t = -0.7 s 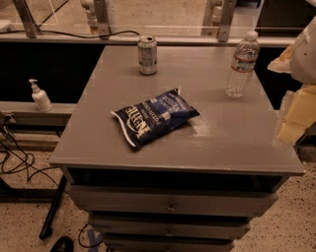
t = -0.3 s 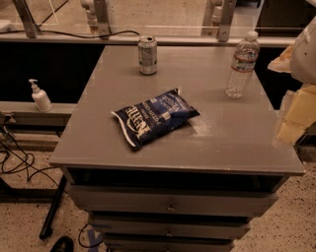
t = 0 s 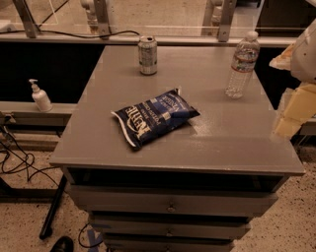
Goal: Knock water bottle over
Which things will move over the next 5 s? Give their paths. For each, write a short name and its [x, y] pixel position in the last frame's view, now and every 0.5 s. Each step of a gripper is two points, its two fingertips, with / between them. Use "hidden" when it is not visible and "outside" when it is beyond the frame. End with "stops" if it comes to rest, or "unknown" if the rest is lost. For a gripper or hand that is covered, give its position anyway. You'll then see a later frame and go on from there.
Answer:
clear plastic water bottle: [242, 66] [242, 66] [242, 66] [242, 66] [242, 66] [242, 66] [241, 65] [238, 64] [229, 60] [220, 66] [223, 77]
robot gripper with yellow fingers: [277, 139]/[271, 64] [272, 126]/[273, 56] [269, 112]/[275, 46] [266, 100]/[279, 38] [264, 93]/[285, 36] [247, 90]/[274, 47] [233, 85]/[256, 56] [224, 78]/[239, 61] [218, 73]/[227, 59] [215, 81]/[220, 67] [224, 92]/[225, 76]

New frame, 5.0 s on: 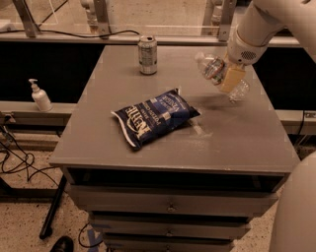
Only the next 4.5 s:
clear plastic water bottle: [223, 77] [228, 80] [229, 83] [230, 85] [231, 86] stops
robot gripper with yellow fingers: [224, 92]/[225, 76] [232, 95]/[231, 79] [235, 97]/[233, 81] [235, 98]/[233, 82] [236, 100]/[234, 82] [238, 107]/[234, 74] [241, 110]/[235, 69] [243, 109]/[237, 63] [253, 101]/[246, 54] [270, 90]/[263, 40]

